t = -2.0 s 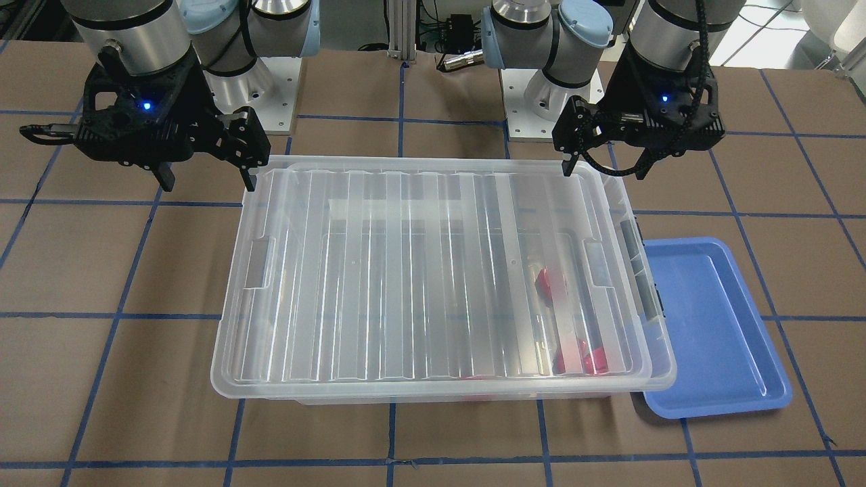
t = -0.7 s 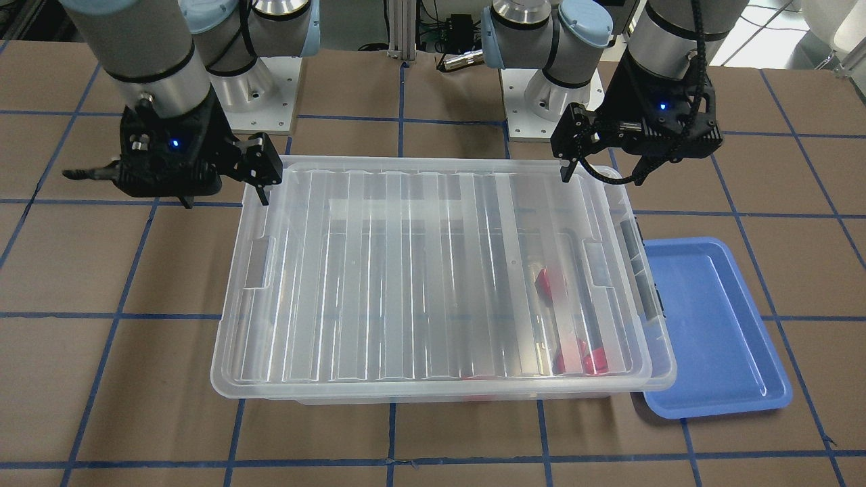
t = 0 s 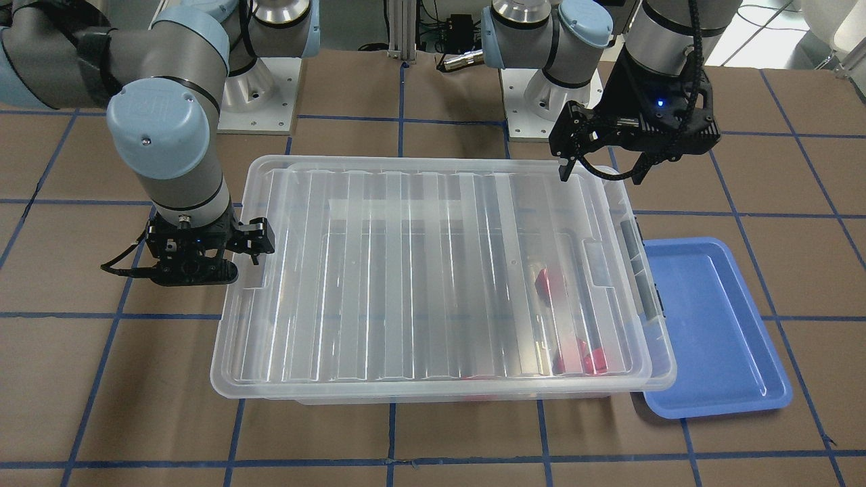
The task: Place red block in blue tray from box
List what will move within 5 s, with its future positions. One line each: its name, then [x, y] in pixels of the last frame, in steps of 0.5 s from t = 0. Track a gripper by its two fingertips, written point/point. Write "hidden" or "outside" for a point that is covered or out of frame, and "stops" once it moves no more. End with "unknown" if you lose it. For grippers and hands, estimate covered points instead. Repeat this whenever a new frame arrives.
clear plastic box lid: [430, 272] [379, 274] [335, 274] [309, 271] [297, 269] [288, 268] stops
robot's left gripper: [630, 181]/[565, 178] [630, 180]/[565, 178] [634, 180]/[568, 178] [637, 180]/[571, 178] [638, 180]/[571, 178] [636, 184]/[570, 182] [636, 184]/[570, 181] [637, 184]/[570, 182] [634, 183]/[569, 181] [630, 188]/[566, 186] [608, 233]/[551, 231]
robot's right gripper: [255, 260]/[194, 263] [208, 268]/[142, 268] [153, 267]/[82, 268] [123, 261]/[51, 260] [108, 254]/[35, 252] [97, 252]/[23, 249] [182, 229]/[104, 235] [249, 199]/[175, 208] [254, 197]/[180, 206] stops

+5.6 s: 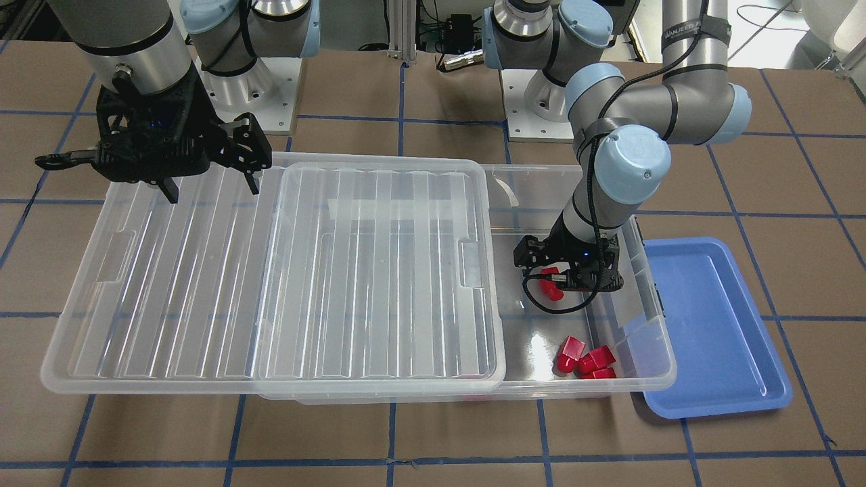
clear plastic box lid: [288, 268] [288, 268] [288, 268] [288, 268] [288, 268] [289, 268] [292, 269] [315, 271] [361, 273] [419, 273] [449, 273]
red block: [549, 283] [549, 283] [549, 283] [549, 283] [549, 283] [563, 273] [608, 251] [692, 246] [721, 273] [707, 297] [694, 304]
robot's left gripper: [577, 272]/[528, 271] [565, 277]/[519, 277] [564, 286]/[520, 286] [567, 283]/[522, 284] [561, 282]/[531, 284] [559, 275]/[542, 276] [604, 248]/[583, 250] [706, 234]/[685, 235] [727, 280]/[708, 279] [716, 295]/[698, 293] [748, 300]/[702, 294]
robot's right gripper: [254, 192]/[181, 201] [254, 193]/[181, 202] [250, 195]/[176, 203] [218, 202]/[143, 208] [111, 201]/[39, 201] [74, 227]/[8, 230] [91, 247]/[29, 250] [116, 248]/[54, 253] [181, 253]/[120, 259] [241, 255]/[181, 260] [242, 253]/[178, 258]

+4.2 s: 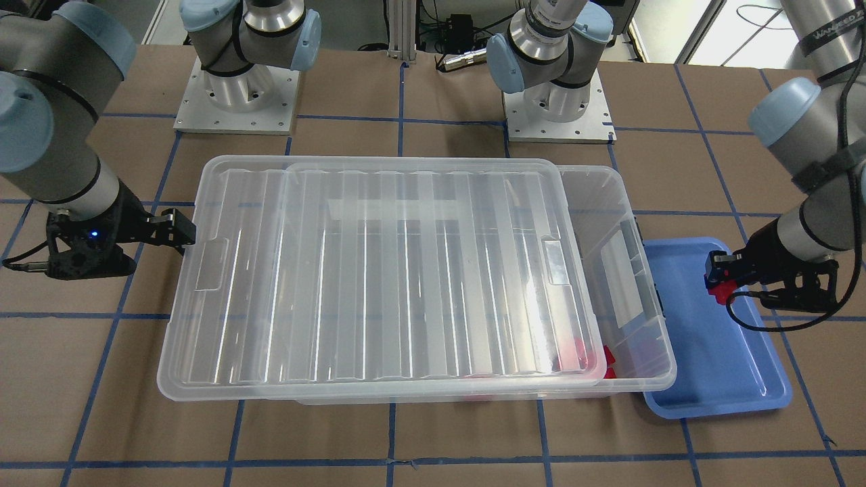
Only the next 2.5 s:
clear plastic box lid: [382, 273] [442, 273] [449, 273] stops
red block: [723, 288] [697, 303] stops
robot's left gripper: [722, 289]/[704, 287] [722, 299]/[699, 296] [762, 287]/[707, 280] [702, 225]/[635, 224] [645, 176]/[579, 179] [640, 170]/[576, 173]
robot's right gripper: [207, 255]/[147, 260] [250, 255]/[191, 260] [240, 232]/[170, 237] [291, 185]/[217, 191] [303, 188]/[230, 194] [302, 188]/[229, 194]

